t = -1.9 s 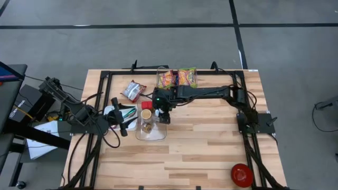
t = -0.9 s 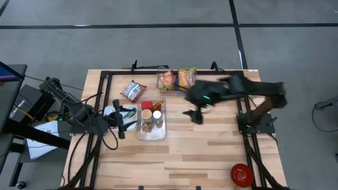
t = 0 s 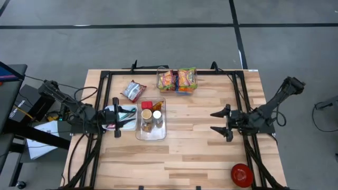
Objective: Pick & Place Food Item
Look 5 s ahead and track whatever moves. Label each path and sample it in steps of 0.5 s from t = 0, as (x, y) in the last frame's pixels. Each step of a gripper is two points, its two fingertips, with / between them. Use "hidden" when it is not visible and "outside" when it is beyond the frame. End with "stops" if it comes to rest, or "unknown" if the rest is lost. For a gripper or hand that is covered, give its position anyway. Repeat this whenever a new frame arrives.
robot's left gripper: (136, 112)/(136, 118) (135, 108)/(135, 108) (130, 109)/(130, 110) (132, 110)/(132, 110) (135, 111)/(135, 112) (136, 113)/(136, 113) (137, 113)/(137, 114) (137, 113)/(137, 114) (137, 113)/(137, 114) (137, 113)/(137, 114) (134, 107)/(134, 108)
robot's right gripper: (210, 127)/(210, 115) (207, 123)/(207, 112) (207, 123)/(207, 112) (207, 121)/(207, 110) (205, 116)/(205, 105) (211, 113)/(212, 102) (211, 111)/(212, 100) (210, 115)/(210, 104) stops

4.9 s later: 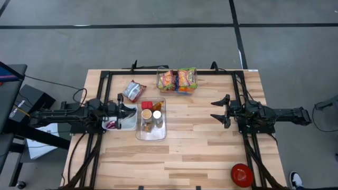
red and silver chip bag: (134, 91) (134, 91) (134, 91) (134, 91) (134, 91) (134, 91) (135, 87) (138, 78) (152, 71) (161, 70) (164, 74)
robot's left gripper: (136, 111)/(136, 112) (122, 86)/(122, 87) (126, 59)/(126, 59) (122, 60)/(129, 64) (124, 82)/(128, 86) (128, 90)/(131, 93) (130, 88)/(132, 90) (132, 76)/(132, 76) (146, 69)/(146, 69) (158, 69)/(158, 69) (162, 73)/(162, 73)

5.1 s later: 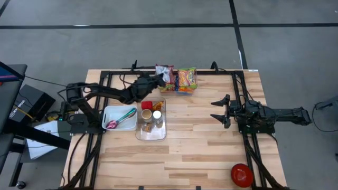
robot's left gripper: (163, 73)/(163, 73) (163, 74)/(163, 74) (163, 74)/(164, 74) (163, 71)/(166, 71) (158, 86)/(158, 87) (161, 84)/(161, 84) (166, 83)/(166, 83) (164, 79)/(164, 79) (165, 76)/(165, 76) (165, 79)/(165, 79) (164, 72)/(164, 72)

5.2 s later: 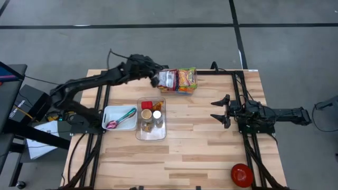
robot's left gripper: (161, 69)/(161, 69) (147, 88)/(147, 88) (144, 105)/(144, 105) (139, 108)/(139, 108) (138, 111)/(138, 111) (135, 111)/(135, 111) (133, 112)/(133, 112) (134, 113)/(134, 113) stops
robot's right gripper: (210, 114)/(210, 104) (210, 114)/(210, 104) (210, 114)/(210, 104) (210, 114)/(210, 104) (210, 114)/(210, 104) (210, 114)/(210, 104) (210, 114)/(210, 104) (210, 114)/(210, 104) (210, 114)/(210, 104) (210, 118)/(210, 107) (211, 121)/(210, 110)

